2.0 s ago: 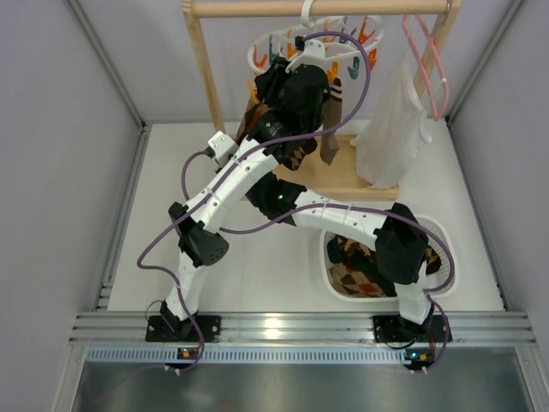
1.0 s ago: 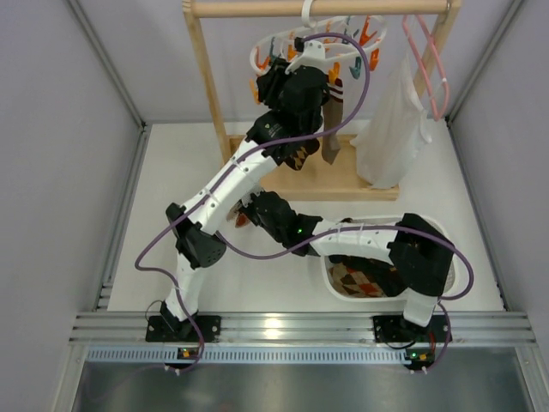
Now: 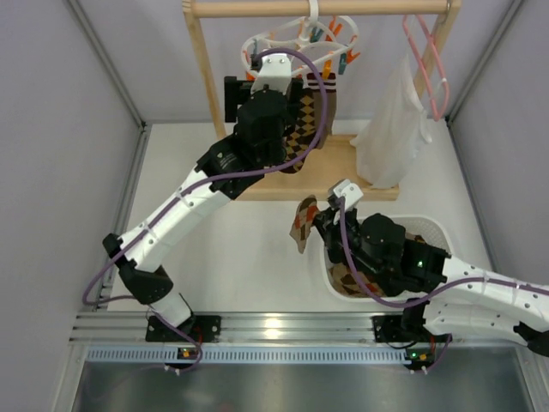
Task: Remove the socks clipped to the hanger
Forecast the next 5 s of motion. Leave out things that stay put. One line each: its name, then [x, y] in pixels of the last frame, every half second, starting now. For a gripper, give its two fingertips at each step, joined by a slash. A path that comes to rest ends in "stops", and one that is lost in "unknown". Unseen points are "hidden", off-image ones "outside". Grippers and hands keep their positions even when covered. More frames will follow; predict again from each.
orange argyle sock: [305, 221] [349, 225] [392, 235] [376, 239] [372, 240] stops
brown and yellow argyle sock: [299, 130] [302, 129] [297, 130] [301, 128] [301, 128] [300, 128] [300, 128] [298, 128] [297, 133] [292, 136] [288, 139]
robot's left gripper: [236, 93]/[277, 94] [214, 139]/[253, 137] [209, 184]/[245, 186] [201, 197]/[236, 201] [209, 204]/[242, 206] [247, 192]/[281, 192] [288, 156]/[318, 159] [286, 147]/[304, 147] [274, 148]/[274, 148] [275, 161]/[275, 161] [272, 164]/[272, 164]
robot's right gripper: [310, 214]/[310, 213] [355, 213]/[356, 213] [403, 213]/[404, 213] [363, 255]/[364, 255] [361, 227]/[390, 234] [372, 224]/[400, 226] [360, 229]/[385, 226] [354, 229]/[378, 221] [353, 224]/[378, 215] [326, 134]/[354, 129] [293, 107]/[314, 100]

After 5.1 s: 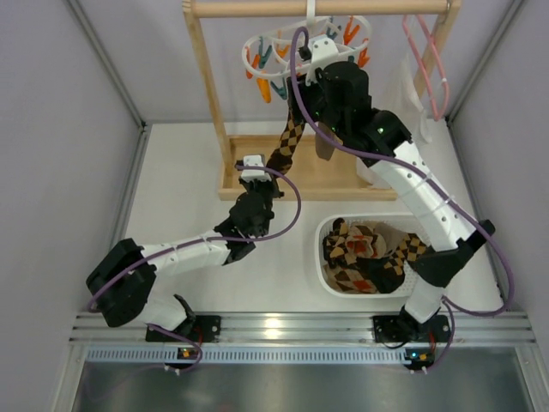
brown and yellow argyle sock: [287, 140] [287, 140] [285, 147] [278, 174] [273, 181] [295, 210] [335, 234] [379, 250] [415, 256] [412, 261] [413, 262]
robot's left gripper: [272, 165]/[272, 165] [271, 169]/[271, 169] [270, 169]/[270, 169] [269, 172]/[269, 172] [260, 176]/[260, 176] [285, 204]/[285, 204] [334, 226]/[334, 226] [385, 237]/[385, 237] [391, 236]/[408, 258] [341, 205]/[374, 222] [307, 163]/[341, 167]
robot's right gripper: [289, 101]/[308, 94] [288, 87]/[305, 80] [285, 80]/[298, 76] [286, 78]/[292, 76] [278, 98]/[308, 87] [332, 138]/[368, 125] [400, 192]/[440, 186] [469, 201]/[510, 205] [480, 210]/[521, 216] [448, 212]/[489, 215] [404, 215]/[440, 213]

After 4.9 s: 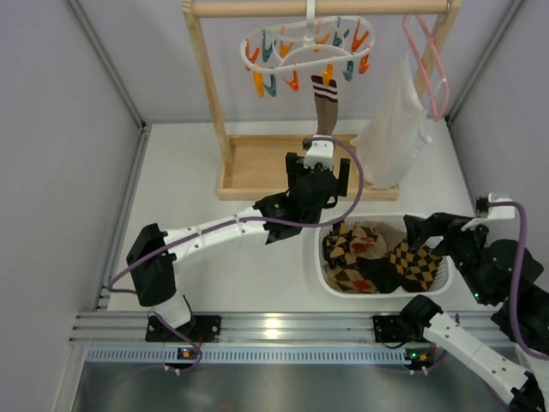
tan sock with striped cuff: [326, 118] [326, 118] [328, 118] [321, 123] [315, 127] stops
robot's left gripper: [306, 166]/[340, 170] [316, 140]/[347, 141] [333, 137]/[333, 137] [321, 157]/[321, 157] [315, 163]/[315, 163] stops
robot's right gripper: [408, 214]/[444, 213] [386, 220]/[418, 215] [382, 224]/[413, 217] [370, 200]/[403, 194] [335, 120]/[367, 110] [310, 82]/[332, 76] [307, 85]/[324, 79] [311, 84]/[330, 77] [312, 74]/[331, 67] [305, 78]/[323, 71] [301, 80]/[317, 73]

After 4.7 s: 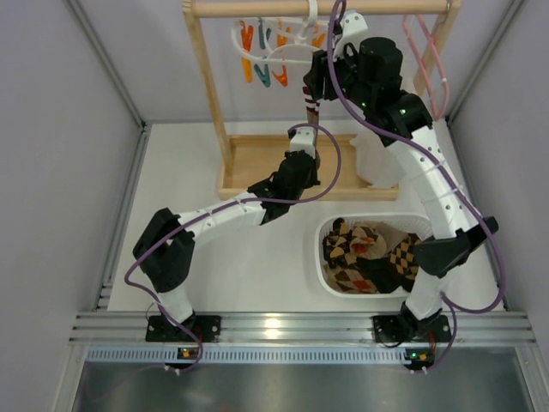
tan sock with striped cuff: [313, 129] [313, 129] [308, 155] [300, 178] [288, 194] [317, 224] [365, 238] hidden [386, 251] [384, 251] [381, 251]
white clip hanger: [298, 45] [298, 45] [297, 44] [300, 44] [310, 48] stops
robot's left gripper: [315, 164]/[315, 164] [316, 165]/[316, 165] [316, 166]/[316, 166] [299, 171]/[299, 171] [278, 186]/[278, 186] [314, 220]/[314, 220] [358, 230]/[358, 230] [384, 252]/[384, 252] [386, 270]/[387, 270] [382, 258]/[395, 270] [352, 228]/[381, 246]
robot's right gripper: [304, 79]/[321, 72] [301, 80]/[316, 74] [305, 77]/[312, 74] [298, 84]/[313, 78] [324, 125]/[357, 111] [379, 197]/[413, 188] [412, 214]/[448, 207] [419, 221]/[455, 214] [416, 226]/[451, 218] [414, 227]/[448, 219] [408, 222]/[441, 215]

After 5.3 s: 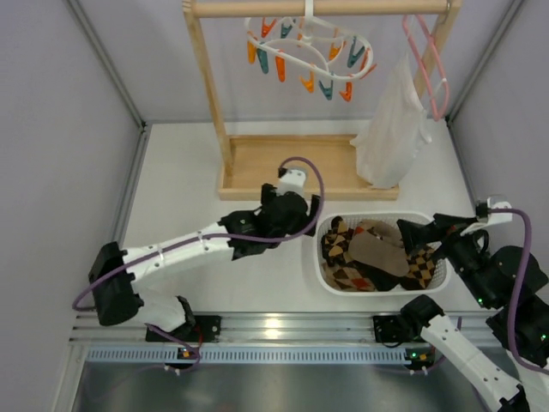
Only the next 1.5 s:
robot's left gripper: [281, 208]/[312, 216] [188, 199]/[221, 192] [148, 210]/[184, 206] [155, 212]/[190, 210]
robot's right gripper: [400, 218]/[434, 213] [389, 216]/[426, 213] [411, 216]/[451, 216] [413, 216]/[453, 216]

